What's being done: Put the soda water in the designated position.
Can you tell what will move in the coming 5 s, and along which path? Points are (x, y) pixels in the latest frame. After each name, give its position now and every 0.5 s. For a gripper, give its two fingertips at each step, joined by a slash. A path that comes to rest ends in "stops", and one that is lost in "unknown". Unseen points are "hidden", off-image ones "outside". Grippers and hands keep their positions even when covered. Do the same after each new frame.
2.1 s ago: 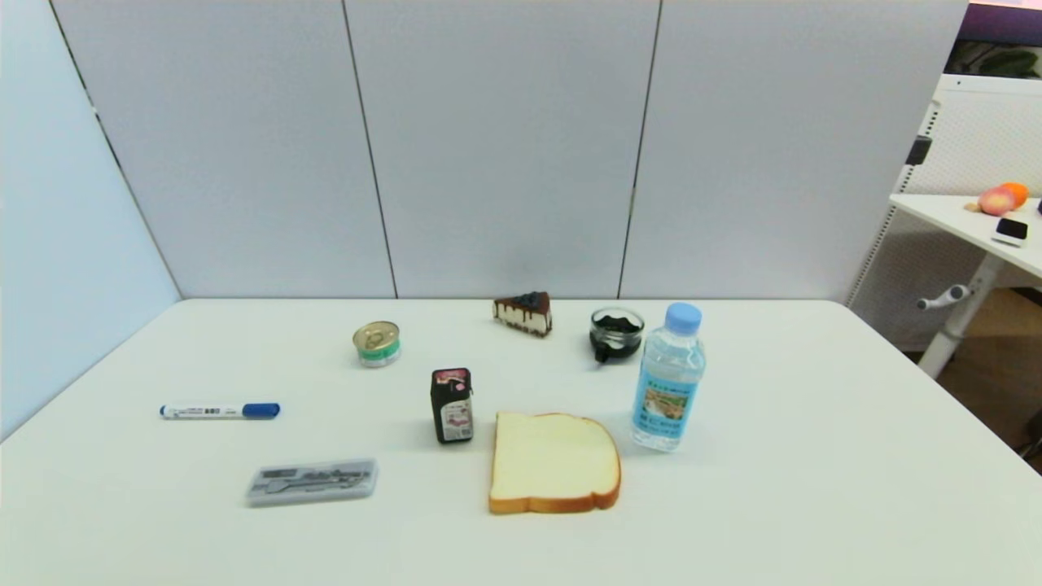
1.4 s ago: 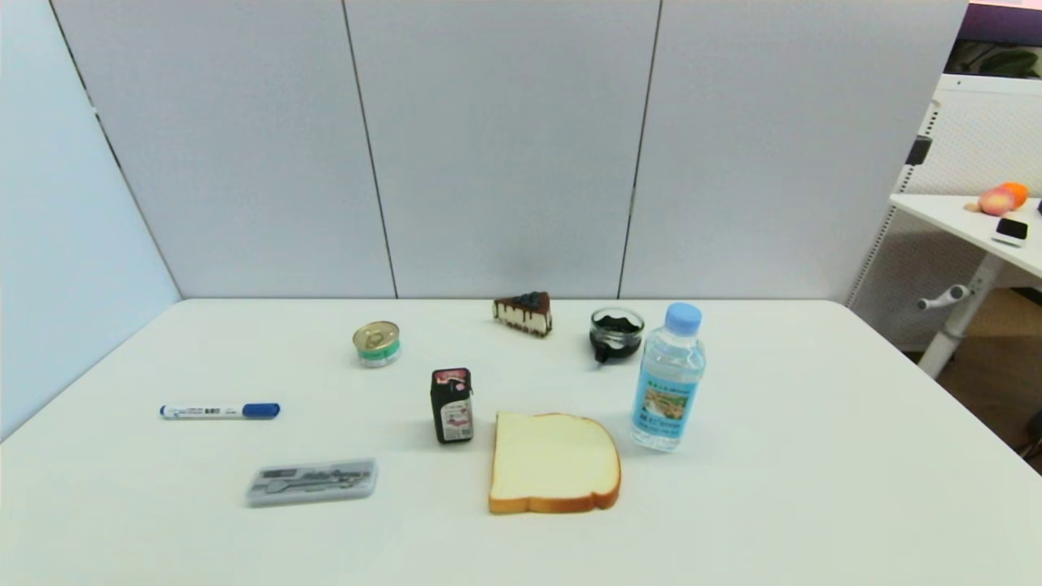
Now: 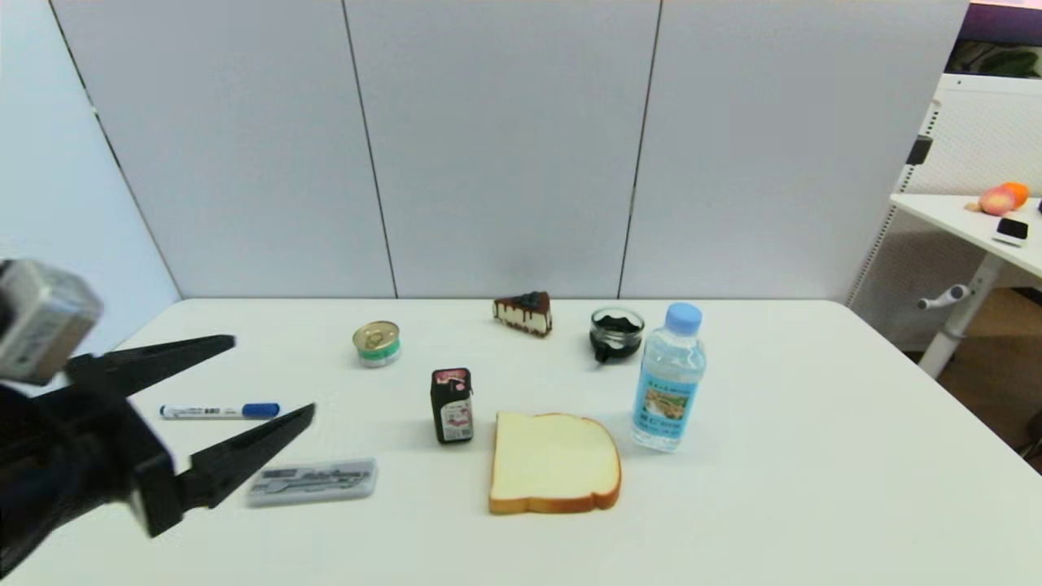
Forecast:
robot's left gripper: (252, 329)/(330, 398) (459, 337)/(518, 415) (548, 356)/(602, 438) (612, 348)/(667, 428) (649, 340)/(707, 414) (657, 333)/(715, 404) (665, 324)/(724, 389) (673, 318)/(732, 379) (684, 318)/(743, 379) stops

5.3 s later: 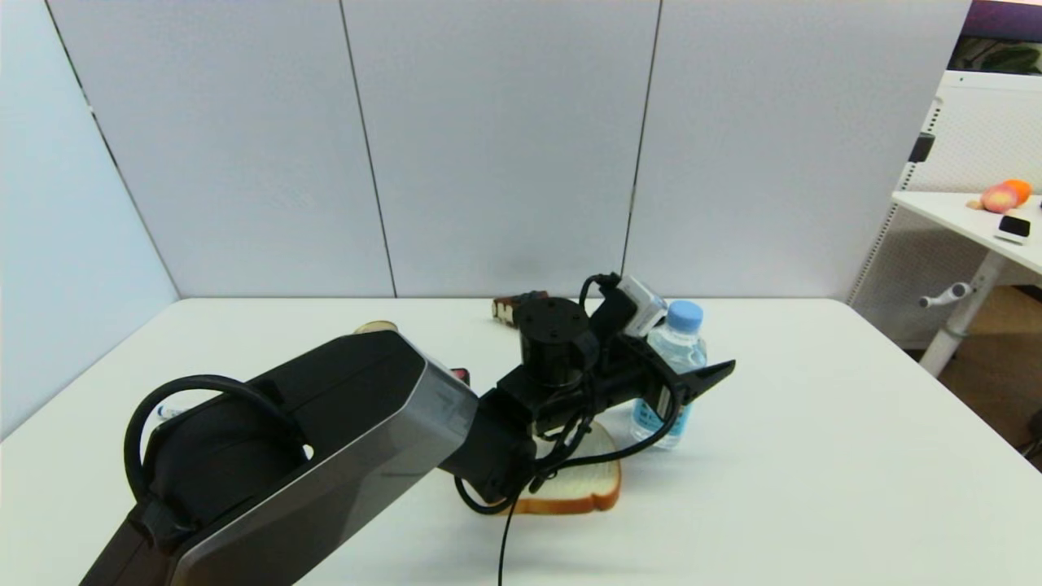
clear water bottle with blue cap and label: (669, 379) (677, 369) (677, 339) (611, 266) (441, 245) (356, 289) (351, 331) (361, 360) stops
robot's left gripper: (689, 323)/(732, 365) (692, 327)/(727, 360) (686, 290)/(724, 321) (622, 211)/(661, 235) (443, 194)/(478, 211) (357, 240)/(394, 255) (354, 282)/(389, 298) (367, 307)/(400, 322) (371, 311)/(404, 326) stops

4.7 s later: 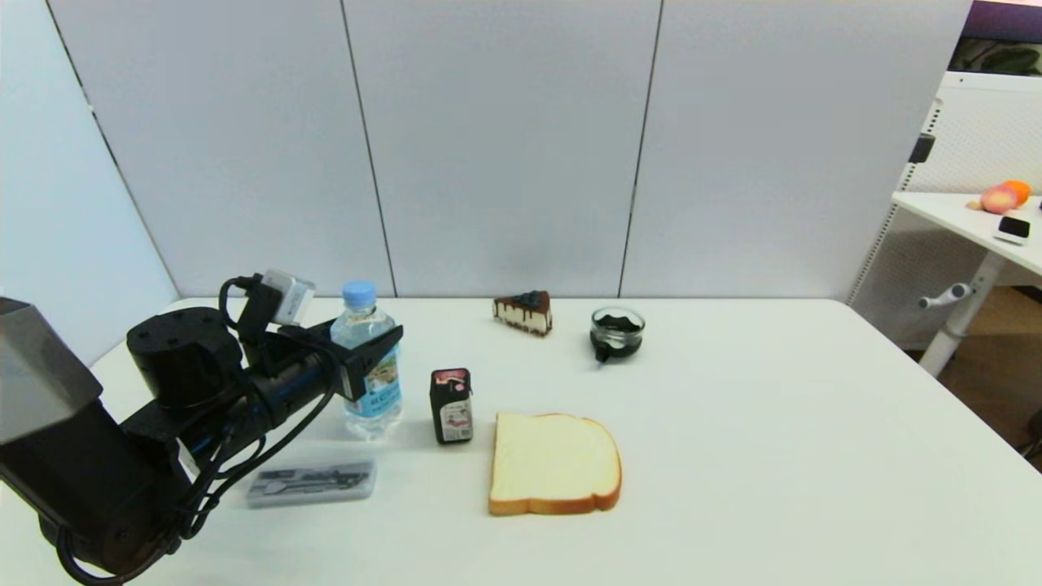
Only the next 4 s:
robot's left gripper: (373, 310)/(406, 325) (375, 311)/(407, 326) (368, 308)/(413, 328) (351, 301)/(407, 327) (267, 277)/(340, 316) (42, 342)/(151, 396) outside/(43, 537) outside outside

